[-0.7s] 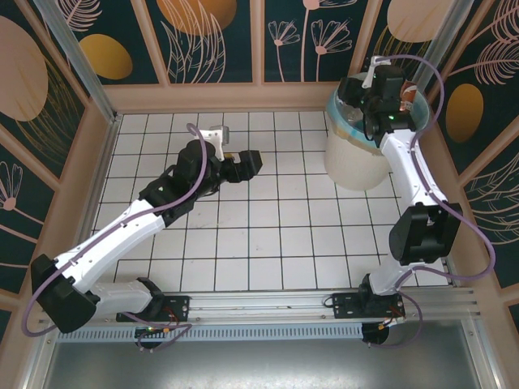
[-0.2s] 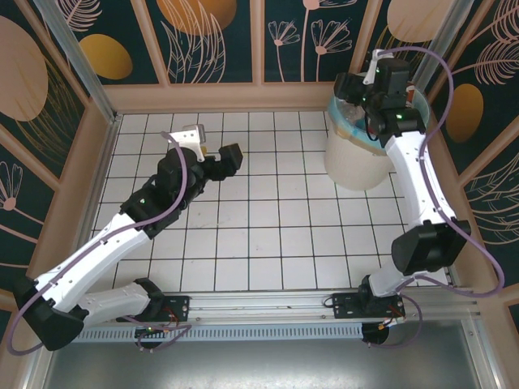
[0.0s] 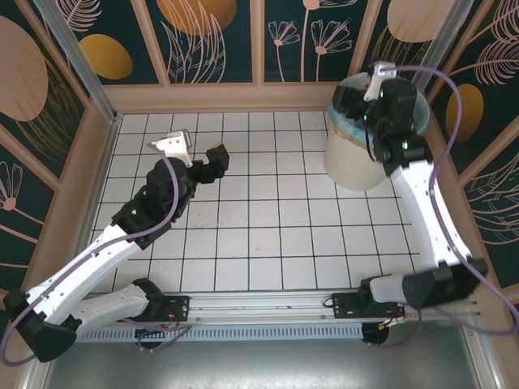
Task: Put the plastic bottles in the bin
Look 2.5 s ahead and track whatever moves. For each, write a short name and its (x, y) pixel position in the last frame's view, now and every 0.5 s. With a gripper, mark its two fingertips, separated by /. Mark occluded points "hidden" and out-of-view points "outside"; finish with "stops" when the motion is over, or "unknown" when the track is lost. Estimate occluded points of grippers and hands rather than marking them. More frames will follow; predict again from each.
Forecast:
robot's left gripper: (189, 149)/(220, 145) (151, 172)/(185, 164) (133, 188)/(163, 176) (138, 183)/(167, 176) (136, 185)/(166, 180) (135, 178)/(164, 172)
robot's right gripper: (341, 88)/(365, 91) (341, 156)/(366, 153) (339, 185)/(363, 185) (354, 191)/(376, 194) (357, 181)/(378, 183) (356, 170)/(383, 175)

